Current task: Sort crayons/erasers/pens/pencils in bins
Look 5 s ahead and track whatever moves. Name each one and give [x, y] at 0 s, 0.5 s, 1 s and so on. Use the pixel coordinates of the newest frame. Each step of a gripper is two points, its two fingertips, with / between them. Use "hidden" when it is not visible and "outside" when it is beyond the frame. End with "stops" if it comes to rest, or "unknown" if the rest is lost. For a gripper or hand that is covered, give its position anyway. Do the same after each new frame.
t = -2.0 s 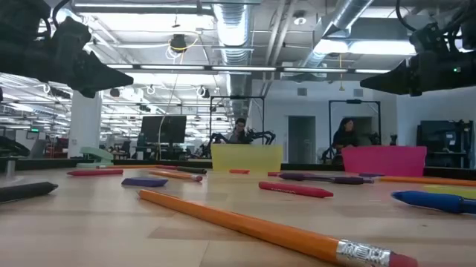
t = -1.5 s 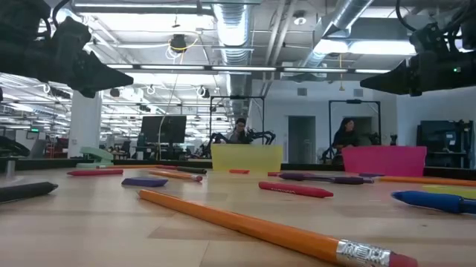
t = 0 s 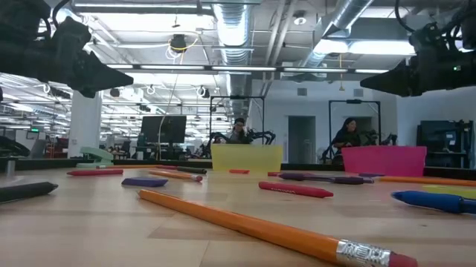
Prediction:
purple pen: [326, 178] [326, 178] [326, 178] [326, 178] [326, 178] [325, 178] [325, 178] [324, 178] [324, 178] [321, 177] [320, 168]
robot's right gripper: [362, 84]/[362, 85] [368, 42]/[367, 42] [350, 83]/[350, 83] [326, 93]/[326, 93] [315, 123]/[315, 123] [316, 159]/[317, 159] [309, 174]/[316, 173] [315, 170]/[321, 169] [309, 174]/[315, 173] [306, 184]/[312, 183] [310, 193]/[313, 191]

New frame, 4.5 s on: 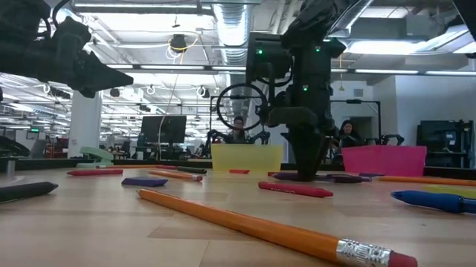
purple pen: [321, 177] [320, 168] [318, 158] [317, 151] hidden hidden hidden hidden hidden hidden hidden
robot's right gripper: [306, 184]/[312, 183] [310, 193]/[313, 191] [309, 183]/[310, 183] [301, 136]/[302, 137] [347, 113]/[348, 112] [361, 144]/[363, 144] [370, 162]/[371, 161] [366, 160]/[372, 159] [331, 111]/[332, 111] [302, 92]/[302, 92] [291, 85]/[291, 85]

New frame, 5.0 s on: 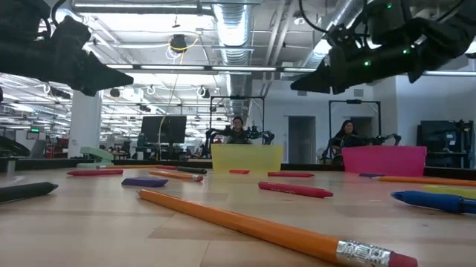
robot's left gripper: [133, 82]/[133, 82] [133, 82]/[133, 82] [138, 91]/[138, 91] [122, 89]/[122, 89] [48, 81]/[48, 81] outside outside [98, 97]/[98, 97] [155, 131]/[155, 131] [155, 151]/[141, 151] [155, 192]/[135, 198]
robot's right gripper: [291, 85]/[291, 85] [270, 96]/[270, 96] [263, 84]/[263, 85] [261, 78]/[261, 78] [261, 79]/[261, 80] [260, 76]/[260, 76] [260, 71]/[260, 71] [267, 73]/[267, 73] [293, 76]/[293, 76] [291, 85]/[291, 85] [292, 77]/[292, 77]

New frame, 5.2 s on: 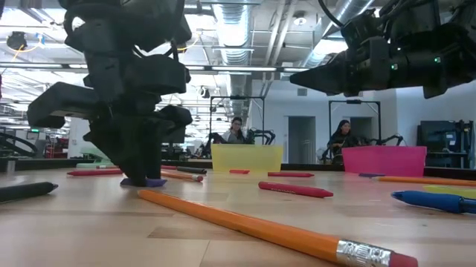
purple eraser: [144, 182] [126, 174] [78, 142] [3, 88] hidden hidden hidden hidden hidden hidden hidden
robot's left gripper: [143, 196]/[133, 199] [134, 176]/[127, 178] [113, 148]/[104, 149] outside outside outside outside outside outside outside outside

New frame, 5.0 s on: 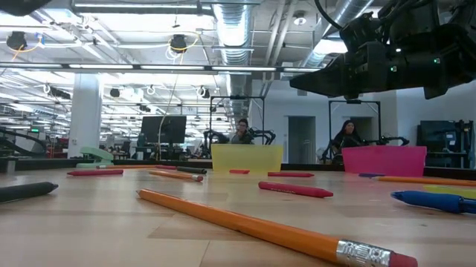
red crayon: [291, 174] [291, 174] [291, 174] [291, 174] [291, 174] [289, 174] [287, 174] [289, 174] [294, 174] [308, 161] [335, 131]
robot's left gripper: outside [96, 22]/[96, 22] [166, 38]/[166, 38] [163, 58]/[163, 58] [165, 64]/[165, 64] [164, 70]/[164, 70] stops
robot's right gripper: [292, 81]/[292, 81] [292, 81]/[292, 81] [293, 98]/[293, 98] [289, 139]/[289, 139] [298, 162]/[299, 161] [299, 185]/[299, 182] [304, 186]/[305, 185] [305, 187]/[306, 186] [302, 183]/[303, 183] [306, 170]/[307, 170] [345, 129]/[346, 130]

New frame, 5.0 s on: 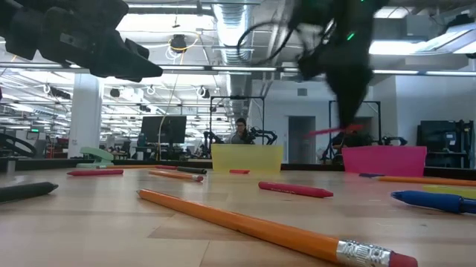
robot's left gripper: [161, 72]/[160, 72] [161, 72]/[160, 72] [161, 72]/[160, 72] [160, 77]/[160, 76] [160, 78]/[159, 78] [162, 84]/[162, 84] [166, 107]/[166, 107] [166, 121]/[166, 121] [185, 143]/[182, 143] [191, 173]/[178, 176] [178, 186]/[173, 187]
robot's right gripper: [345, 129]/[346, 130] outside outside outside outside outside [292, 93]/[292, 93] [277, 110]/[277, 110] [259, 112]/[259, 112] [261, 120]/[261, 120] [261, 120]/[261, 120]

